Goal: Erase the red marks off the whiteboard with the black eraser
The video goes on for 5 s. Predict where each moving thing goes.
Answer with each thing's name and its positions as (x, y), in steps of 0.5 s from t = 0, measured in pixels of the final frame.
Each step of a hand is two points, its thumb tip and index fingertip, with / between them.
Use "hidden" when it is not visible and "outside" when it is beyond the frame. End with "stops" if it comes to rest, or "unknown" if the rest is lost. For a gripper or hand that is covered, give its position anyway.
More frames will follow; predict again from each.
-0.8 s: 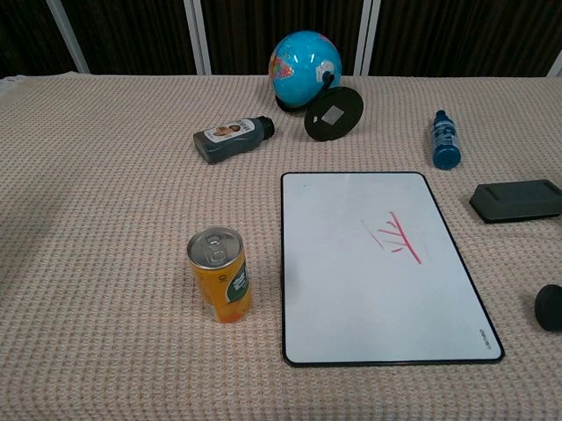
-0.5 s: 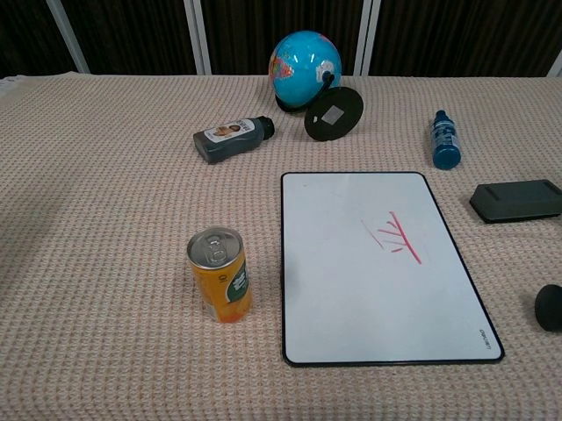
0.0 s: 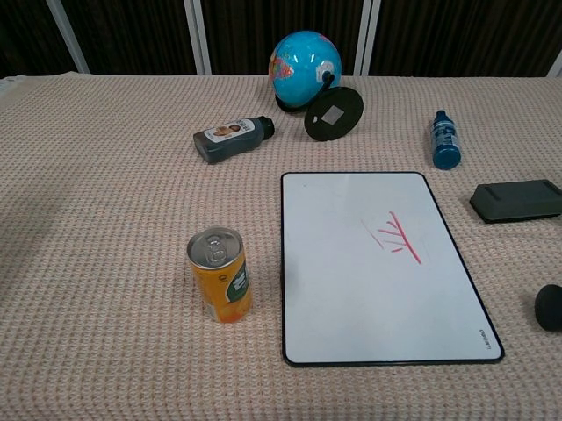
black eraser: (518, 201) (518, 201) (518, 201) (518, 201) (518, 201) (518, 201) (517, 200) (514, 192) (505, 182) (450, 182) (391, 188)
five-fingered robot hand: outside outside outside (560, 195)/(508, 144) (549, 201)/(502, 156) (531, 209)/(496, 174) (523, 207)/(499, 183) (520, 199)/(498, 175) (511, 188)/(490, 165) (458, 187)/(436, 163) (398, 195)/(378, 169)

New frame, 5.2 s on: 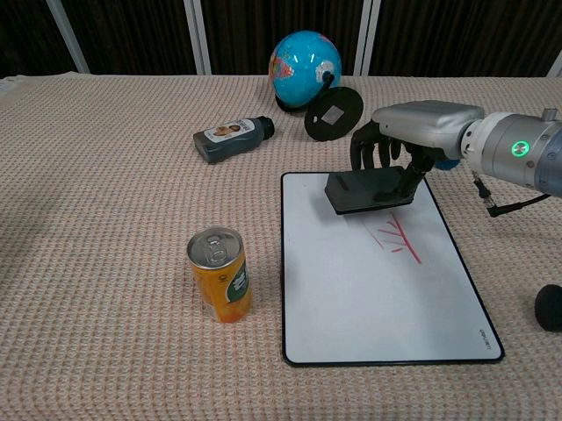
black eraser: (370, 190) (365, 200) (370, 215) (392, 231) (412, 250) (394, 238) (383, 209) (385, 189) (436, 183) (517, 188) (522, 208)
five-fingered robot hand: (375, 197)/(357, 171) (369, 208)/(351, 182) (377, 224)/(357, 196) (399, 243)/(377, 211) (419, 264)/(395, 229) (399, 250)/(378, 218) (387, 219)/(371, 190) (385, 199)/(373, 172) (443, 194)/(424, 164) (520, 198)/(503, 168) (536, 226)/(492, 150)

